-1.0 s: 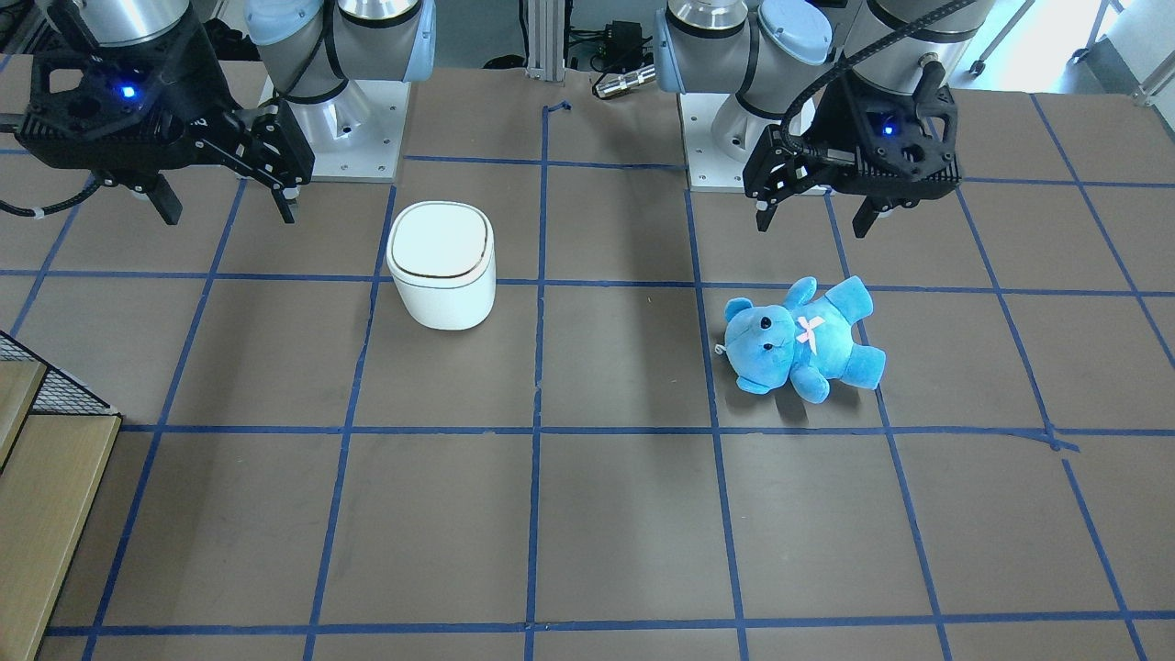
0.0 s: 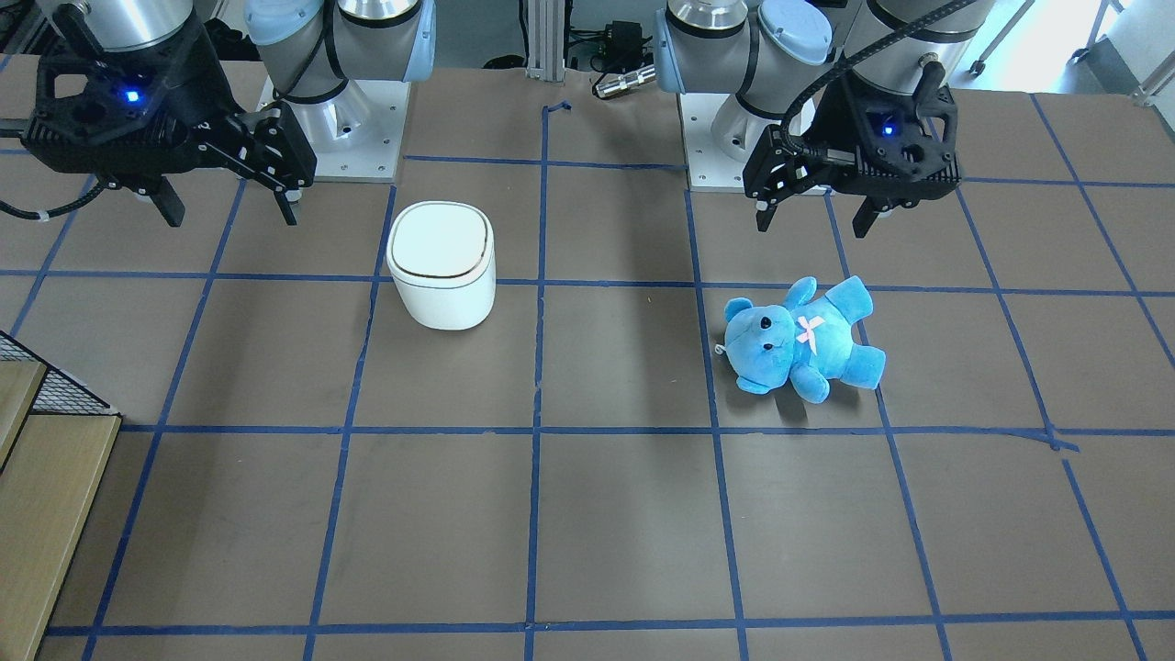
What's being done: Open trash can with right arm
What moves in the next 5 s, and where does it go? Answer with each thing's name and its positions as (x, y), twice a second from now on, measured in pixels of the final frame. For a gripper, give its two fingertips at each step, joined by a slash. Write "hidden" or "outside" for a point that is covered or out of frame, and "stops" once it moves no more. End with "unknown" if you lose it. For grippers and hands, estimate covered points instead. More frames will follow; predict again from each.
robot's right gripper: (289, 218)/(183, 217) (289, 218)/(182, 218) (287, 219)/(180, 218) (285, 219)/(177, 218) (285, 220)/(181, 218) (284, 221)/(193, 220) (277, 219)/(257, 219) (355, 197)/(355, 197) (388, 222)/(388, 222) (420, 246)/(420, 246) (423, 246)/(422, 246)

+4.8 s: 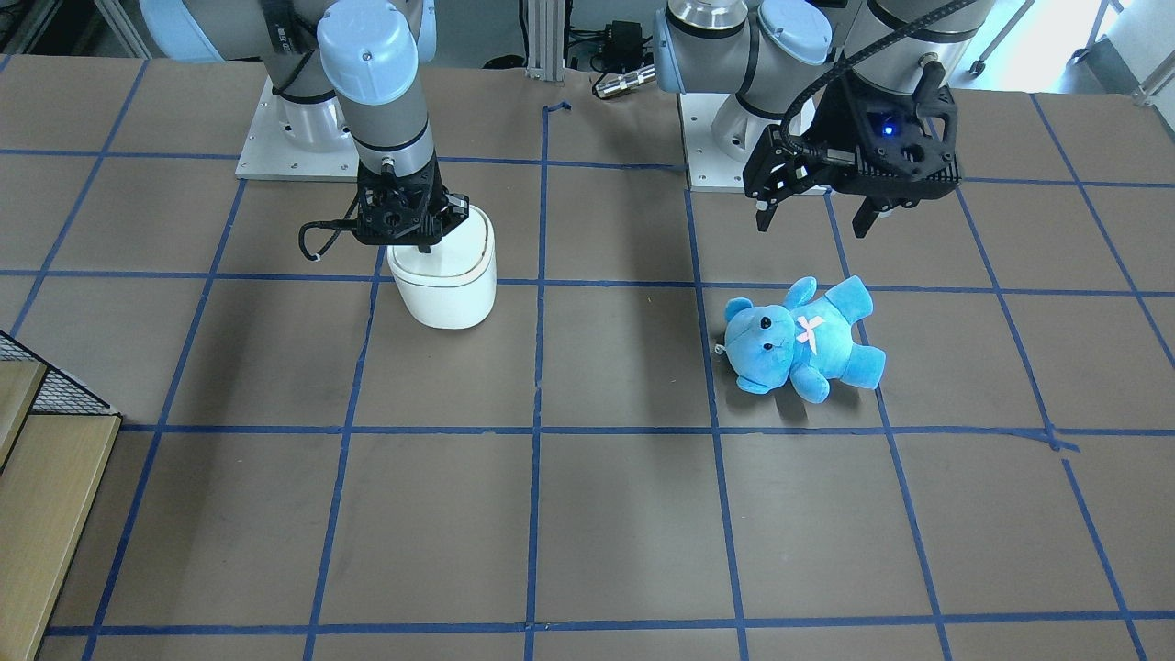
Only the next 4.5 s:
robot's right gripper: (422, 247)/(422, 247) (426, 245)/(412, 245) (418, 245)/(417, 245) (418, 246)/(418, 246) (418, 245)/(417, 245) (403, 219)/(402, 219) (334, 200)/(287, 197) (274, 212)/(166, 205) (261, 238)/(148, 232) (261, 238)/(147, 231)

